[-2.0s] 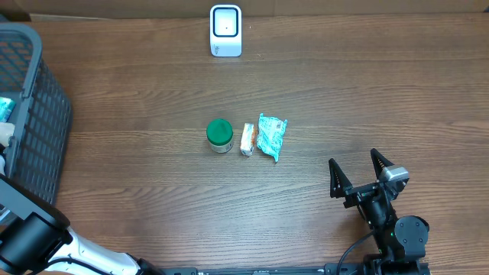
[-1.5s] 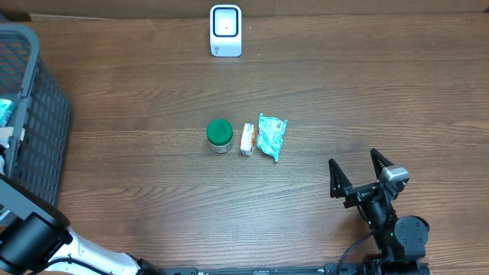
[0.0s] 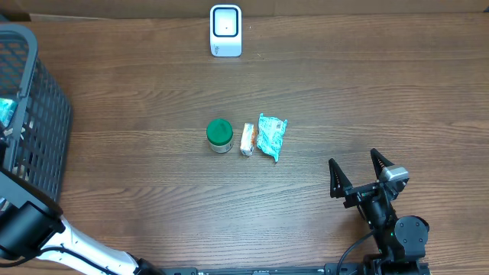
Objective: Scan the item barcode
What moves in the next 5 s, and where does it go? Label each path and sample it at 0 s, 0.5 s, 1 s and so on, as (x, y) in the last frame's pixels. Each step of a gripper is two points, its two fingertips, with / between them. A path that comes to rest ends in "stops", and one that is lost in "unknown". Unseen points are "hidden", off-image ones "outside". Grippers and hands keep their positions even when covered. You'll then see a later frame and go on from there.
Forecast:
beige plastic pouch: (9, 149) (9, 152) (3, 158) (10, 102) (67, 64) (148, 100) (176, 135) (181, 144) stops
green-lidded jar: (220, 135) (220, 135) (220, 135) (220, 135) (220, 135) (220, 135) (221, 135) (224, 136) (228, 139) stops
robot's left gripper: outside/(35, 150) (15, 157)/(18, 156) (7, 153)/(10, 151) outside (82, 25)/(85, 23) (168, 93)/(172, 92) (185, 126)/(189, 125) (171, 124)/(207, 119) (80, 64)/(123, 46) outside outside

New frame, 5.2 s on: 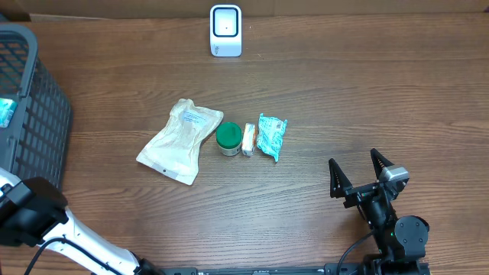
robot's left gripper: outside outside outside/(16, 105) outside/(21, 106) outside outside/(46, 95) outside/(51, 79) outside outside outside/(14, 113) outside/(16, 116)

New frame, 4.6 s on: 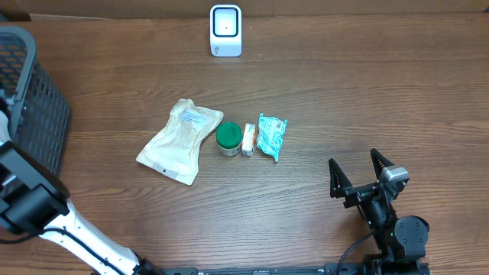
teal tissue pack: hidden hidden hidden hidden hidden hidden hidden (2, 108) hidden hidden (217, 89)
robot's left gripper: outside/(21, 118) outside/(17, 116) outside/(5, 111) outside/(13, 107) outside/(18, 103) outside/(16, 102) outside/(5, 105) outside outside outside (192, 91)/(192, 91)

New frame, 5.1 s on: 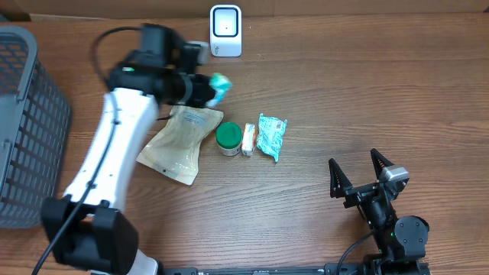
teal tissue pack: (217, 89) (291, 114) (299, 151) stops
robot's left gripper: (215, 92)/(215, 92) (290, 117)/(290, 117) (278, 125)/(311, 135) (173, 45)/(215, 46) (39, 74)/(86, 60) (40, 76)/(86, 62) (41, 81)/(87, 67) stops

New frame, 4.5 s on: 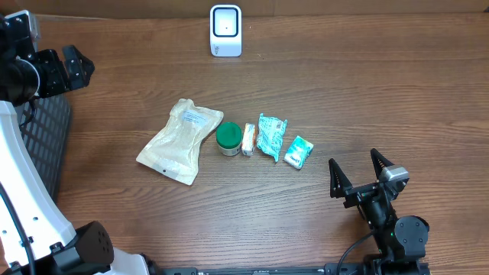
robot's right gripper: (334, 161)/(371, 152) (334, 161)/(371, 152) (334, 161)/(371, 152) (334, 161)/(371, 152) (334, 161)/(371, 152) (334, 161)/(372, 152) (328, 165)/(363, 153) (337, 172)/(375, 158) (332, 159)/(368, 152) (325, 160)/(359, 157) (322, 157)/(354, 157)

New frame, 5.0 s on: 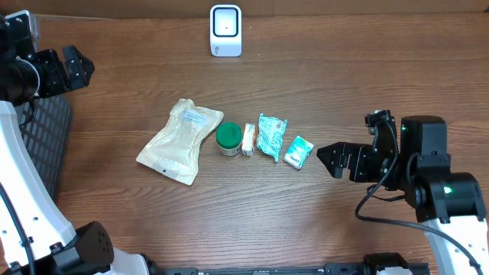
robot's right gripper: (322, 157)/(354, 157) (324, 152)/(358, 153) (334, 149)/(371, 153) (333, 140)/(368, 148) (335, 130)/(370, 137) (342, 123)/(373, 134) (340, 123)/(372, 135) (340, 123)/(372, 134) stops

